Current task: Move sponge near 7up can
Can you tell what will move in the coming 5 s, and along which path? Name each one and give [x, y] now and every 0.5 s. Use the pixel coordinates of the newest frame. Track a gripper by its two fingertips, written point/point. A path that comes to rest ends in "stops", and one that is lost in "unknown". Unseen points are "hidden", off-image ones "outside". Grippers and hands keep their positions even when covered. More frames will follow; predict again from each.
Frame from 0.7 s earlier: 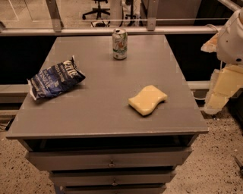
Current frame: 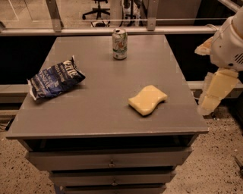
yellow sponge: [148, 100] [148, 100] [148, 100] [148, 100] [145, 99] [145, 90] [148, 81] [149, 76] [153, 63] [149, 53] [139, 48]
robot gripper: [196, 52]/[202, 113] [177, 61]/[183, 116] [165, 71]/[170, 116] [156, 82]/[160, 116] [150, 86]/[153, 110] [151, 79]/[153, 97] [154, 71]/[155, 88] [155, 66]/[157, 83] [159, 54]/[159, 69] [156, 46]/[155, 59] [146, 41]/[145, 53]

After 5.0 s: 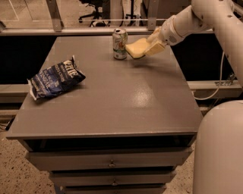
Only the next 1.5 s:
yellow sponge: [139, 48] [133, 52] [130, 55] [129, 56]
robot gripper: [146, 41]/[145, 53] [139, 45]/[138, 57] [136, 44]/[136, 61] [136, 42]/[135, 63]

